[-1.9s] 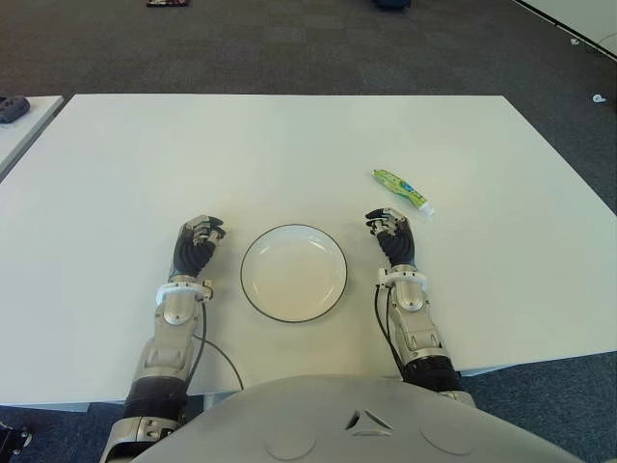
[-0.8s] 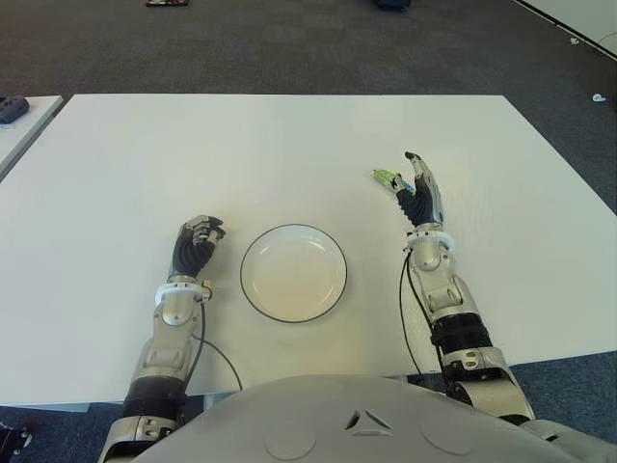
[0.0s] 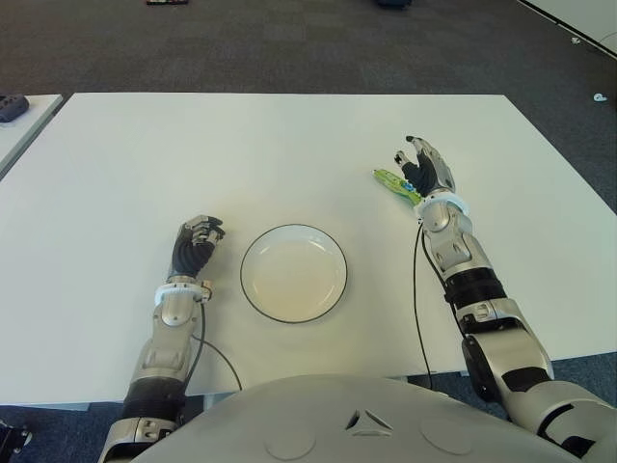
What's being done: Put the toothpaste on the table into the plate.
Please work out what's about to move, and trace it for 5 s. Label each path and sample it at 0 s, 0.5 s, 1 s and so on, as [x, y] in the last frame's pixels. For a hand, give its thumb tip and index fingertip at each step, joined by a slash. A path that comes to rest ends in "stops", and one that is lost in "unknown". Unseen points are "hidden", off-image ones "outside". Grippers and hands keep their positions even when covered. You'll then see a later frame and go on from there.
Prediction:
right robot hand: [398, 154]/[407, 138] [392, 161]/[400, 147] [392, 162]/[399, 149] [403, 178]/[413, 166] [408, 191]/[416, 176] [409, 202]/[417, 185] [406, 205]/[417, 188] [405, 205]/[415, 183] [407, 202]/[411, 183] stops

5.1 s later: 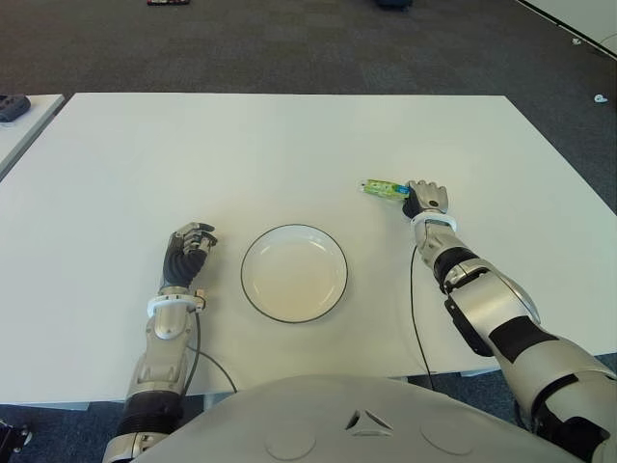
green toothpaste tube: [394, 191] [393, 191] [379, 178] [357, 170] [330, 175] [300, 216] [287, 264] [287, 276] [288, 279] [289, 274] [290, 265]
right robot hand: [406, 201]/[407, 185] [405, 201]/[407, 186] [391, 189]/[393, 174] [368, 182]/[368, 165] [340, 187]/[338, 168] [314, 220]/[313, 201] [300, 253]/[306, 239] [292, 258]/[302, 249] [292, 261]/[296, 252] [297, 262]/[289, 248] [300, 261]/[283, 238]

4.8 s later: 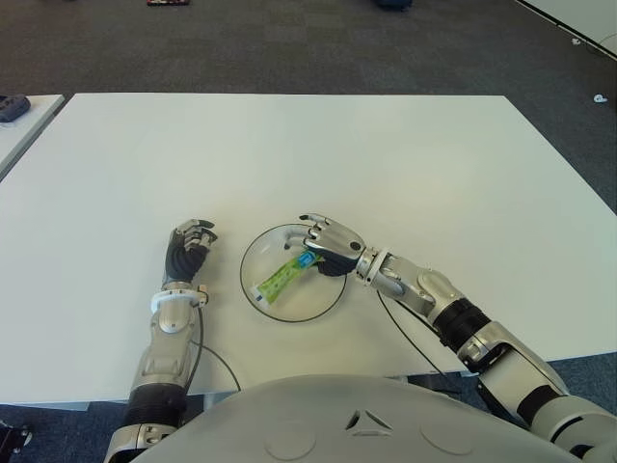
green toothpaste tube: [290, 271] [290, 257] [294, 250] [300, 250] [303, 250] [294, 252] [280, 255] [279, 257] [278, 257] [280, 259] [282, 262]
right robot hand: [301, 262]/[285, 246] [298, 259]/[281, 225] [301, 259]/[280, 213] [307, 257]/[283, 211] [309, 255]/[285, 210] [300, 259]/[276, 216] [286, 263]/[264, 227] [286, 265]/[265, 236] stops

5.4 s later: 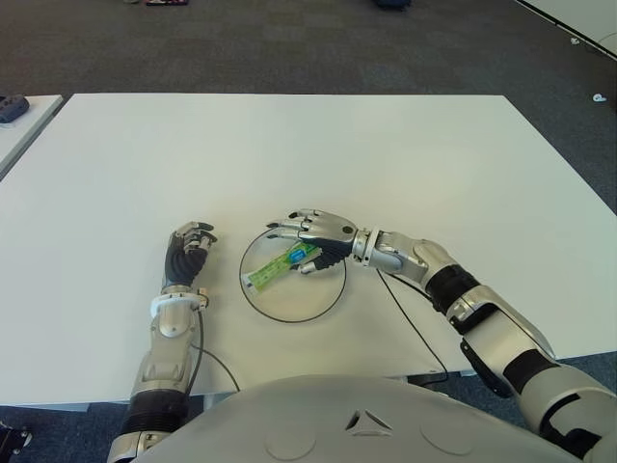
right robot hand: [290, 267]/[266, 236] [290, 267]/[265, 235] [288, 269]/[264, 235] [287, 271]/[263, 232] [286, 264]/[262, 227] [285, 251]/[262, 220] [284, 240]/[262, 212] [301, 236]/[289, 184] [325, 217]/[336, 154] [352, 201]/[370, 161] [378, 207]/[380, 191]

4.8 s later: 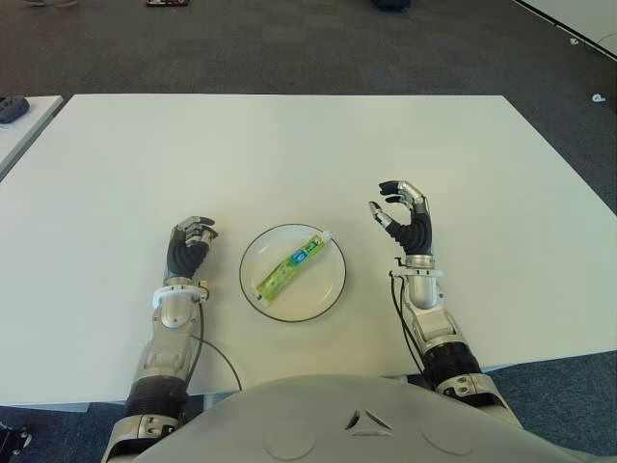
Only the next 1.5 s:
right robot hand: [370, 204]/[379, 185] [390, 212]/[382, 199] [388, 219]/[380, 206] [387, 224]/[378, 215]

